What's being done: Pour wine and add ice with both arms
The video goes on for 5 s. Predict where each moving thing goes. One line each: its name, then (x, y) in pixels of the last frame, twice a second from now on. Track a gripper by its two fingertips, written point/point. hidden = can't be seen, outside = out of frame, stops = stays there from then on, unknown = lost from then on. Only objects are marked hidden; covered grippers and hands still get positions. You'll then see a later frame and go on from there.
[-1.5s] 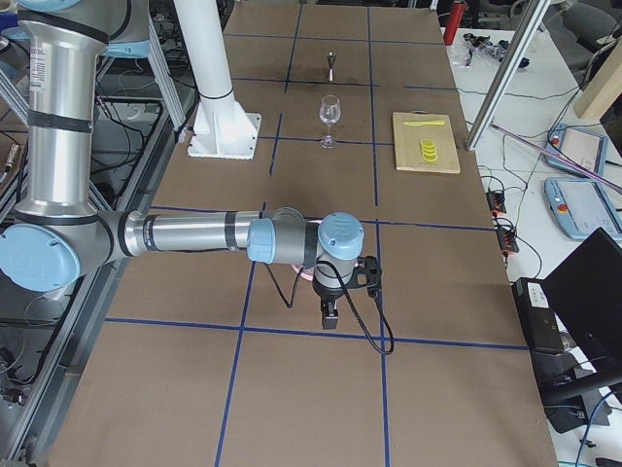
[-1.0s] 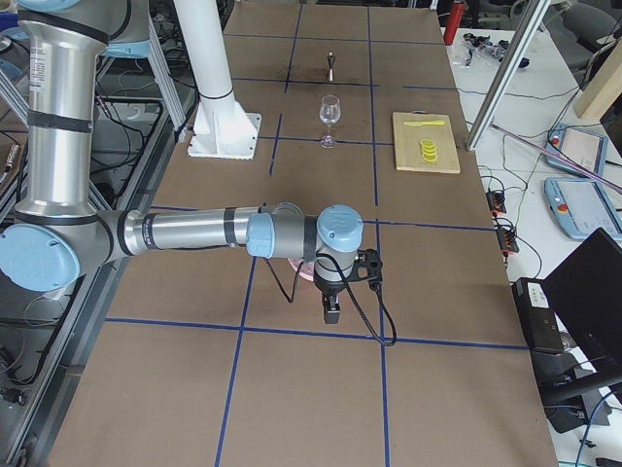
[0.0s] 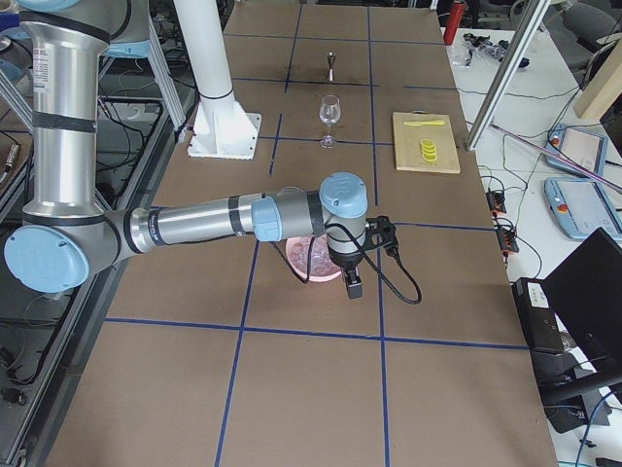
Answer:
robot's left gripper: outside outside outside outside (362, 7)/(352, 15) (353, 29)/(346, 38) (342, 42)/(335, 51) (334, 51)/(328, 61) (331, 60)/(326, 70) (331, 66)/(326, 76) (332, 70)/(329, 75)
robot's right gripper: (341, 263)/(350, 295) (346, 258)/(357, 289) (348, 249)/(360, 279) (346, 246)/(358, 276) (343, 248)/(355, 278) (341, 249)/(352, 280) stops

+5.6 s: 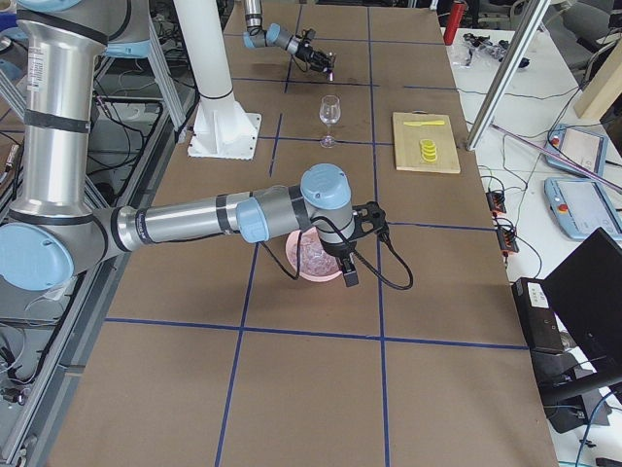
steel jigger: (331, 67) (331, 67) (331, 67) (332, 66) (332, 63) (333, 60) (335, 65) (336, 72) (337, 76) (338, 78) (339, 81)
robot's left gripper: (332, 71)/(330, 75) (332, 70)/(330, 75) (332, 70)/(330, 74) (332, 70)/(331, 73) (333, 67)/(332, 69) (334, 64)/(333, 66) (336, 67)/(335, 69) (339, 79)/(337, 83) (340, 82)/(338, 86) stops

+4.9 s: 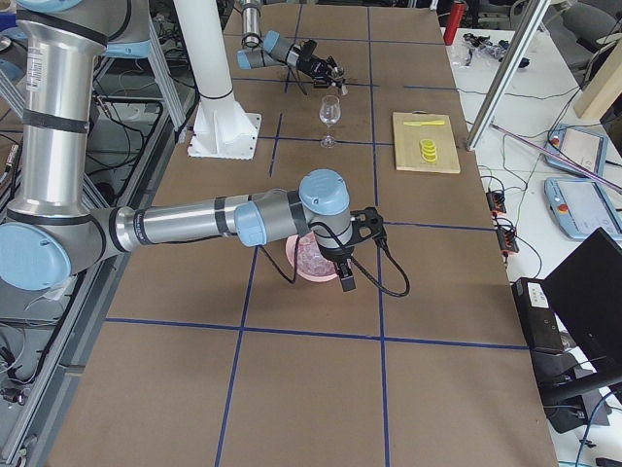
steel jigger: (339, 81) (340, 81) (340, 81) (340, 82) (342, 80) (343, 78) (344, 77) (345, 75) (345, 70) (344, 63) (343, 55)
robot's left gripper: (343, 86)/(340, 90) (345, 84)/(343, 88) (346, 85)/(344, 90) (347, 83)/(344, 89) (347, 83)/(345, 88) (348, 80)/(346, 85) (349, 77)/(347, 82) (349, 76)/(348, 80) (350, 74)/(348, 79) (349, 70)/(348, 75) (348, 58)/(347, 64)

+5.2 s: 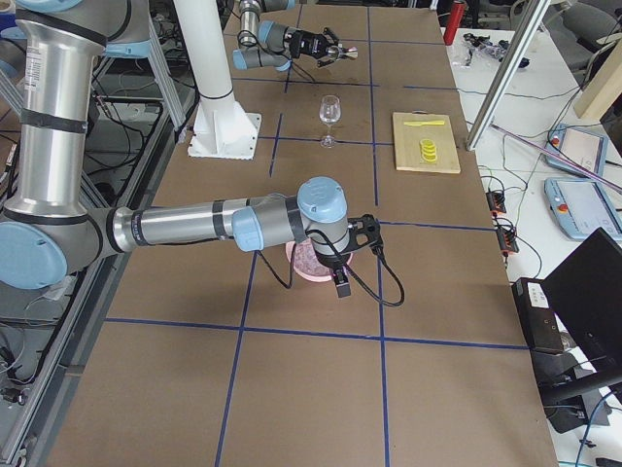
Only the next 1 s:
steel jigger: (343, 53) (339, 50) (335, 42)
robot's left gripper: (347, 55)/(346, 61) (343, 53)/(342, 58) (338, 45)/(337, 50)

